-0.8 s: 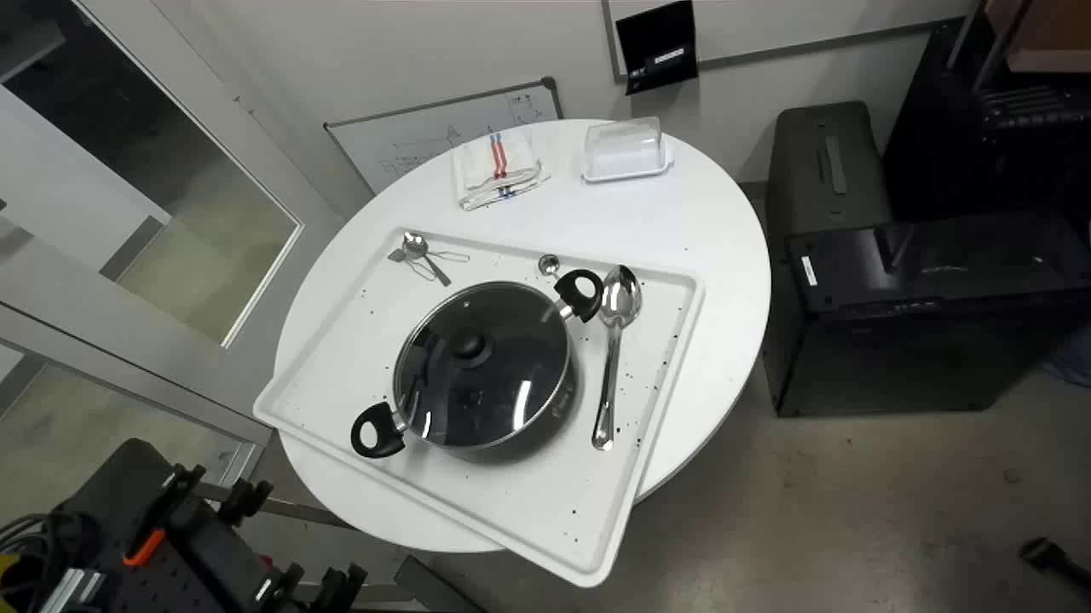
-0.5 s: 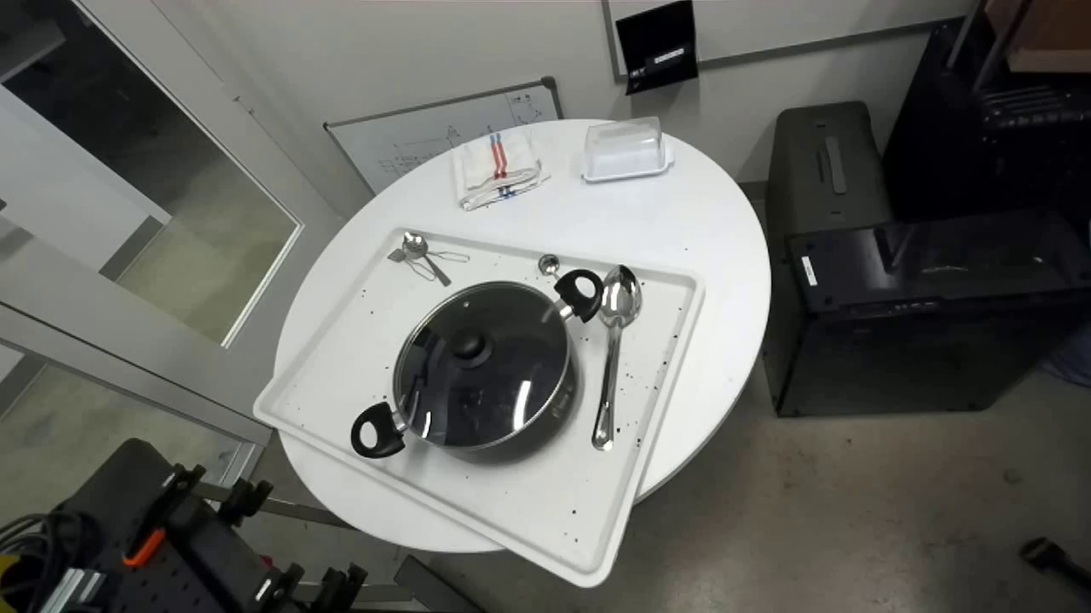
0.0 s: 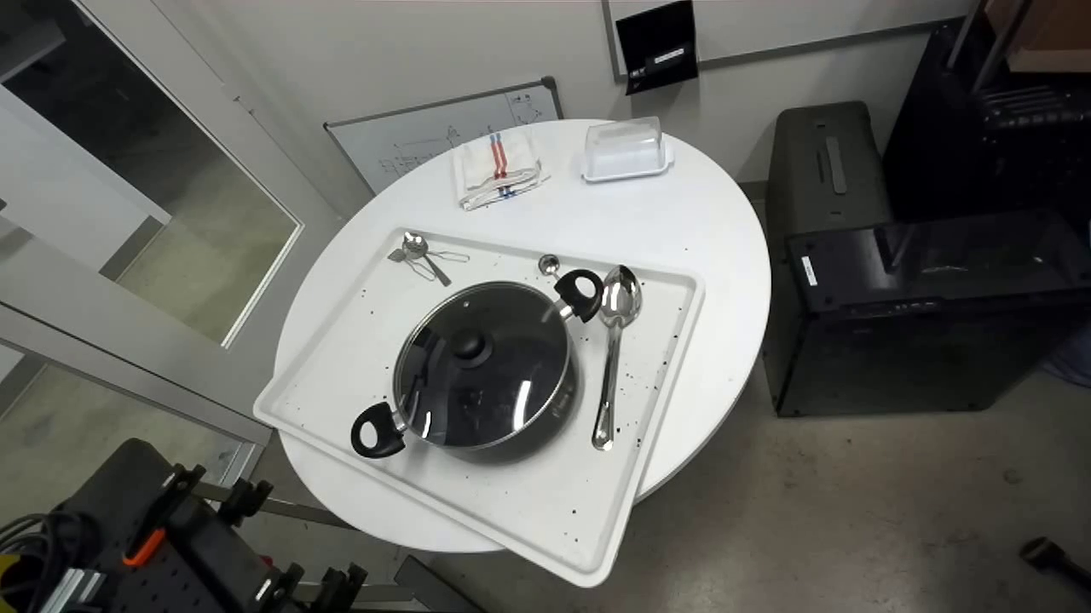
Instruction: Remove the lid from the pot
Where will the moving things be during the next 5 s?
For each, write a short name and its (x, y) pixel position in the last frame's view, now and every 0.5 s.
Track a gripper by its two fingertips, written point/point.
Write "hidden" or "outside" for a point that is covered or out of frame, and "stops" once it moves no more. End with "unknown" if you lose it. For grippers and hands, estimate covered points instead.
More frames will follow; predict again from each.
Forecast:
gripper: outside (62, 166)/(33, 151) (201, 232)/(170, 207) (315, 290)/(278, 257) (394, 325)/(354, 291) (452, 336)/(412, 301) (476, 348)/(437, 315) (485, 356)/(446, 323) (484, 359)/(445, 327) (483, 359)/(450, 331) (481, 355)/(460, 338)

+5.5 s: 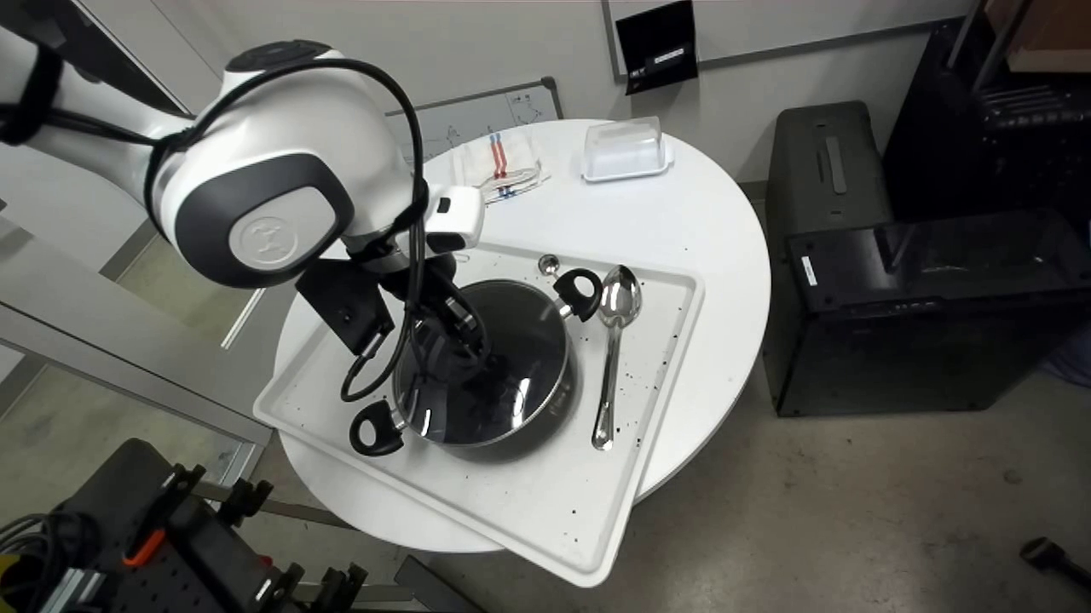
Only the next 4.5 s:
glass pot lid with black knob: (481, 361) (468, 347) (434, 323) (390, 309) (347, 309) (330, 318) (351, 336) (375, 350) (384, 354) (384, 354)
gripper: (481, 355)/(461, 338) (471, 340)/(449, 324) (436, 306)/(412, 294) (392, 294)/(367, 288) (340, 287)/(316, 288) (327, 297)/(303, 300) (347, 319)/(325, 321) (380, 338)/(359, 340) (385, 340)/(364, 341) (389, 341)/(354, 343)

